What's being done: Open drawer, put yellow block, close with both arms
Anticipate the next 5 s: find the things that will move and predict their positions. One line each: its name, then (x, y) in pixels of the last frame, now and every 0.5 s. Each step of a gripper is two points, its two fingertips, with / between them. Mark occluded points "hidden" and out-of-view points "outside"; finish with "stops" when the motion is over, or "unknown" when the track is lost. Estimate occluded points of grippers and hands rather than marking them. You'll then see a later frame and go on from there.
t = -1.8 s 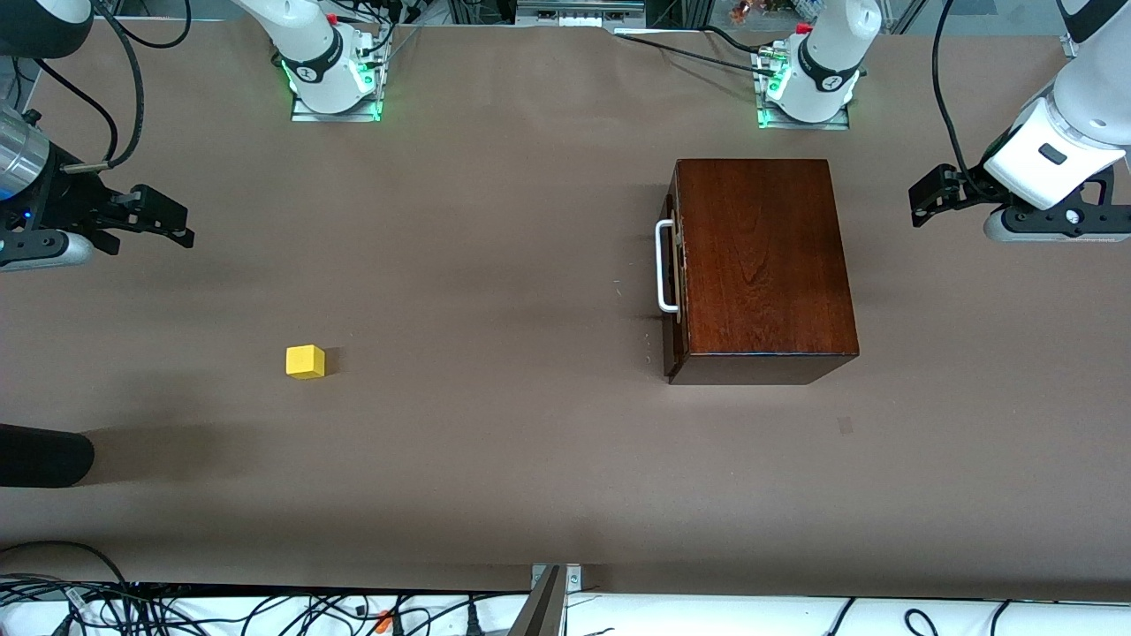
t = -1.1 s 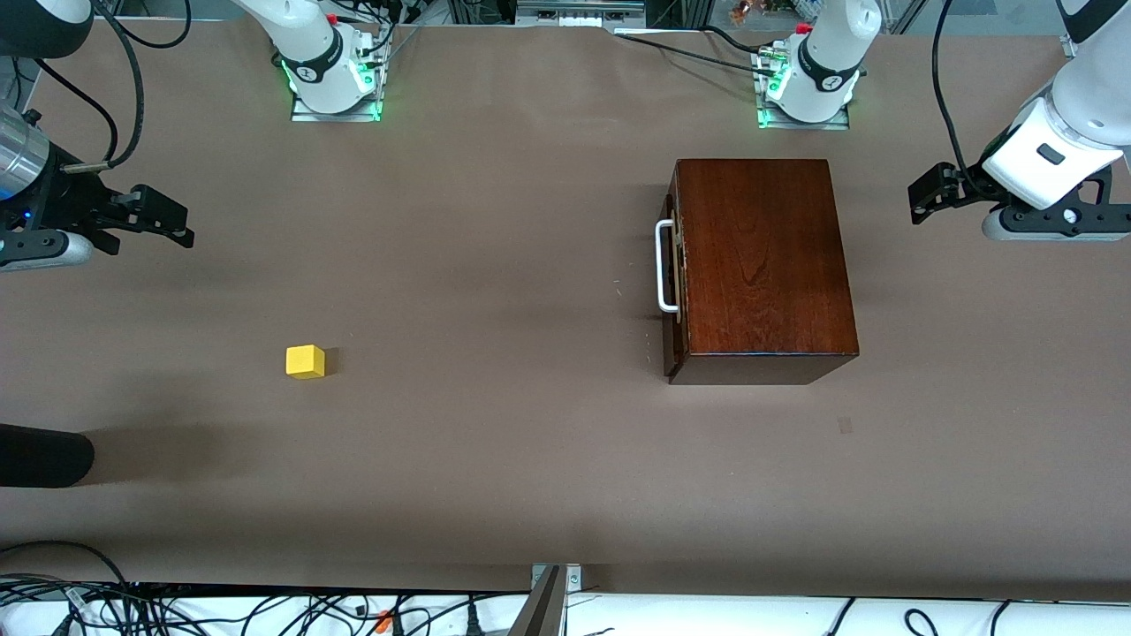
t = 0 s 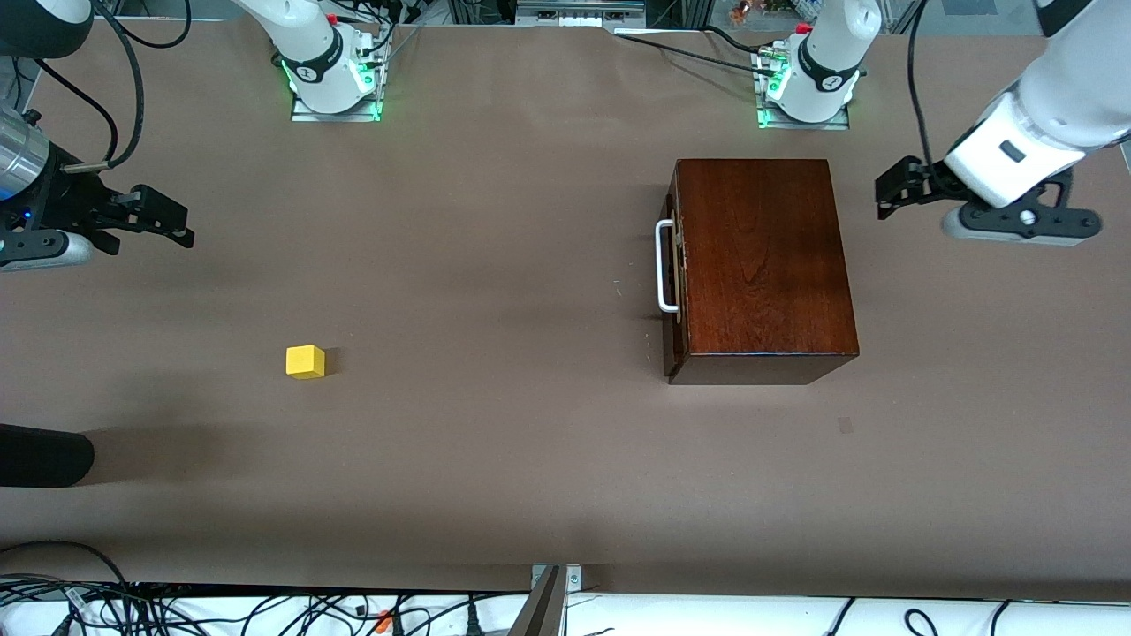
wooden drawer with white handle: (742, 267) (742, 267) (742, 267) (742, 267) (742, 267) (742, 267) (742, 267) (740, 267) (733, 267) (718, 267) (700, 267)
robot's left gripper: (881, 212)/(953, 218) (826, 216)/(895, 226) (667, 208)/(730, 211) (595, 228)/(649, 226) (605, 253)/(654, 247) (622, 266)/(669, 259) (624, 271)/(670, 265) (620, 274)/(665, 269) (606, 277)/(652, 270) (582, 276)/(630, 268) (566, 274)/(614, 267)

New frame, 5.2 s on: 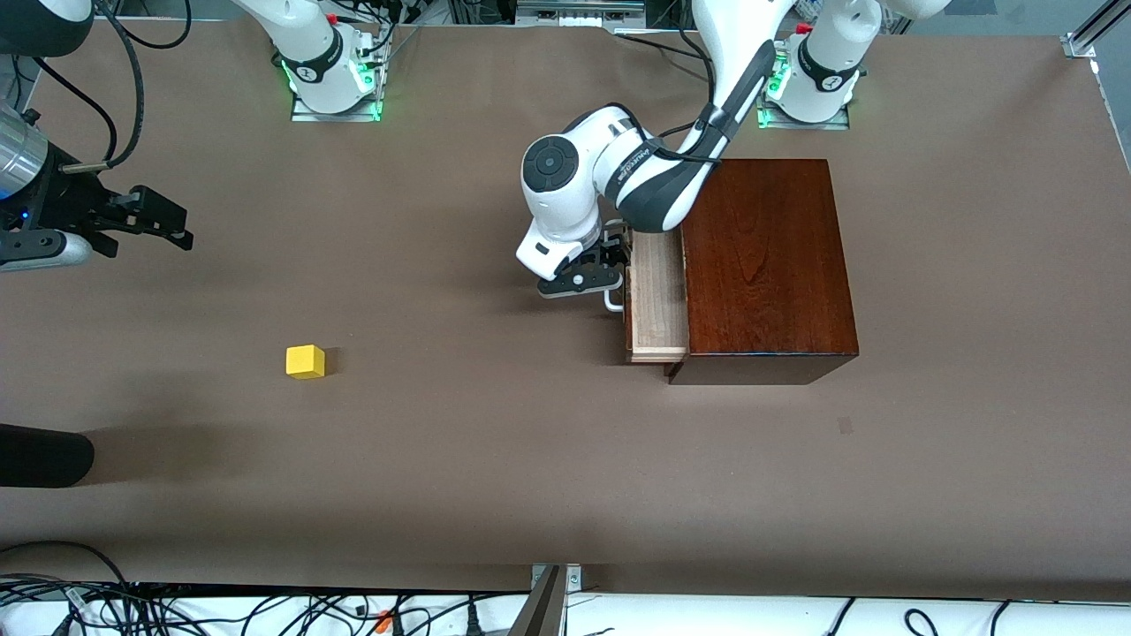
yellow block: (306, 362) (306, 362) (306, 362) (306, 362) (306, 362) (306, 362) (306, 362) (306, 362) (314, 365) (323, 368) (374, 348)
robot's left gripper: (560, 274)/(608, 266) (558, 273)/(606, 266) (562, 260)/(610, 253) (574, 242)/(628, 238) (706, 270)/(775, 273) (837, 260)/(909, 270) (904, 230)/(976, 240) (911, 211)/(981, 220) stops
robot's right gripper: (117, 250)/(186, 244) (121, 282)/(190, 277) (164, 311)/(227, 305) (211, 349)/(265, 343) (250, 361)/(299, 356) (269, 361)/(316, 355) (277, 363)/(321, 358) (283, 363)/(317, 359) (287, 363)/(314, 360) (294, 371)/(322, 367) (333, 362)/(363, 354)

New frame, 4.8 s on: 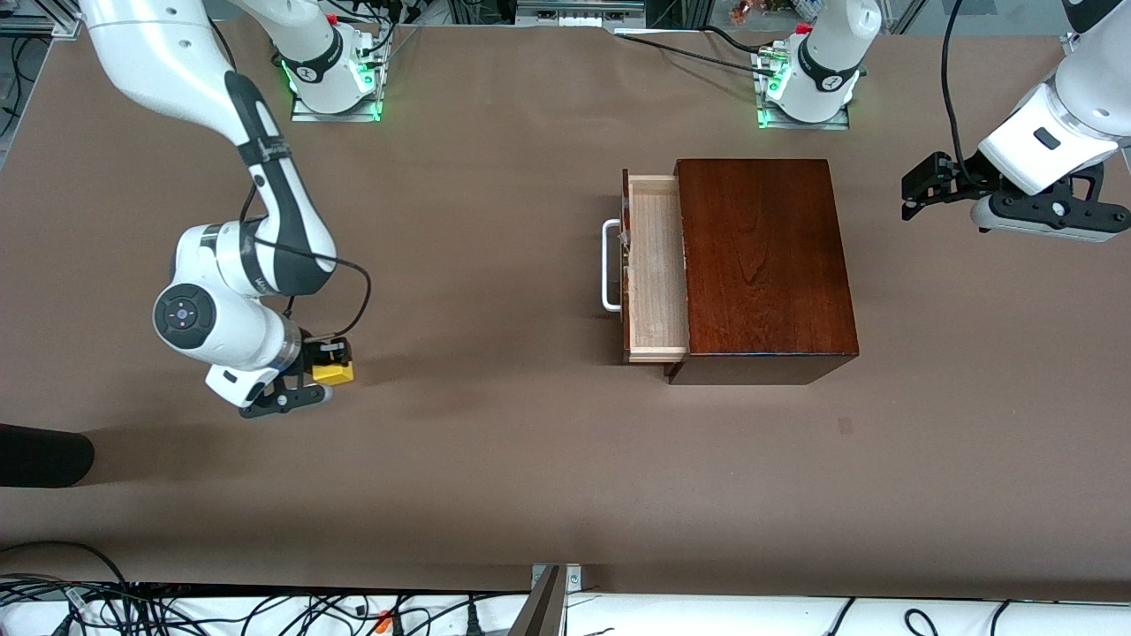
yellow block: (332, 367) (433, 319) hidden hidden (645, 226) (651, 231) (653, 236) (651, 241) stops
robot's right gripper: (315, 368)/(343, 361) (377, 346)/(408, 333) (516, 280)/(542, 260) (603, 236)/(620, 212) (640, 234)/(650, 210) (648, 237)/(654, 213) (651, 244)/(656, 221) (648, 248)/(652, 225) (648, 254)/(650, 231) (644, 258)/(646, 232) (629, 250)/(635, 209)

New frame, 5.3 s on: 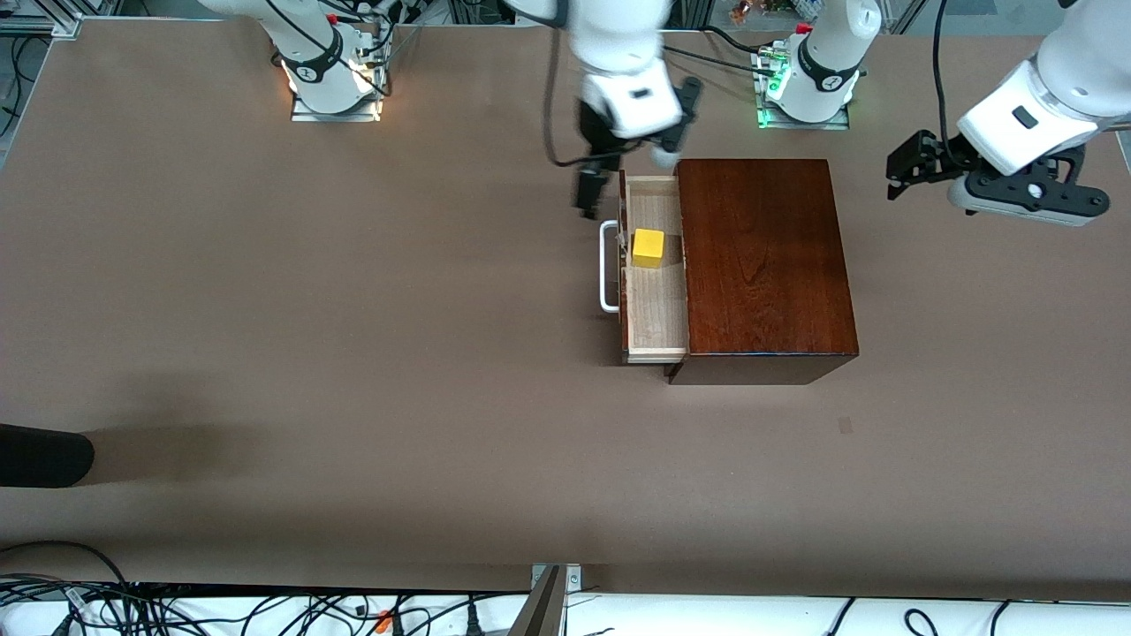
yellow block: (647, 247) (647, 247) (647, 247) (647, 247) (655, 248) (662, 249) (670, 249) hidden hidden hidden hidden
wooden drawer with white handle: (691, 267) (691, 267) (691, 267) (691, 267) (699, 267) (706, 267) (714, 267) (726, 267) (738, 267) stops
robot's left gripper: (892, 193)/(965, 206) (809, 165)/(872, 191) (657, 162)/(696, 210) (582, 190)/(586, 245) (570, 229)/(564, 277) (594, 256)/(589, 303) (621, 253)/(620, 301) (652, 256)/(654, 305) (632, 245)/(640, 294) (639, 222)/(676, 268) (796, 227)/(861, 260)
robot's right gripper: (588, 217)/(610, 173) (368, 206)/(430, 163) (160, 185)/(242, 151) (127, 203)/(202, 177) (135, 218)/(207, 199) (133, 212)/(205, 200) (110, 209)/(183, 201) (90, 214)/(164, 208) (97, 217)/(171, 210) (97, 221)/(171, 214) (93, 230)/(168, 224)

